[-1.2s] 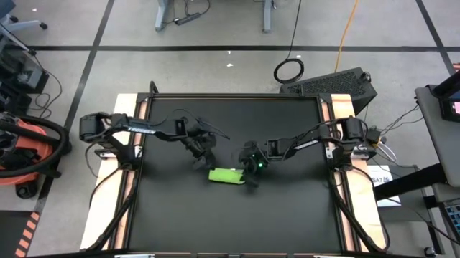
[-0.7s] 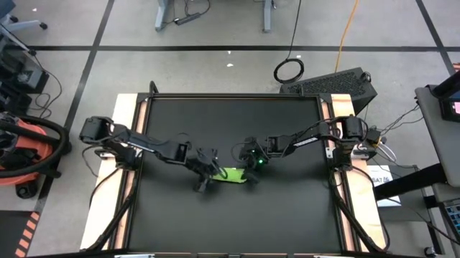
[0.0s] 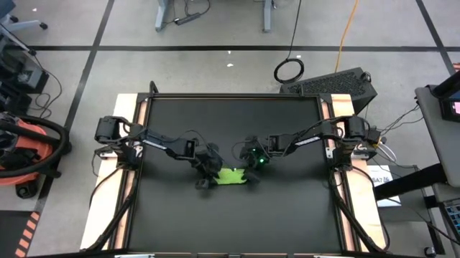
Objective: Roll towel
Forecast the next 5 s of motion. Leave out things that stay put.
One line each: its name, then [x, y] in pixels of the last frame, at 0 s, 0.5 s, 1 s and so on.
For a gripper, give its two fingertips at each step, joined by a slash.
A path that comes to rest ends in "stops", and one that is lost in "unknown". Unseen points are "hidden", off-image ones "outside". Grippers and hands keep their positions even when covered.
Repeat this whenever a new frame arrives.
left gripper: [218, 179]/[221, 173] [215, 165]/[218, 155] [193, 158]/[193, 150] [187, 153]/[185, 147] stops
right gripper: [241, 178]/[243, 171] [245, 170]/[244, 158] [274, 150]/[276, 140] [282, 152]/[283, 145] stops

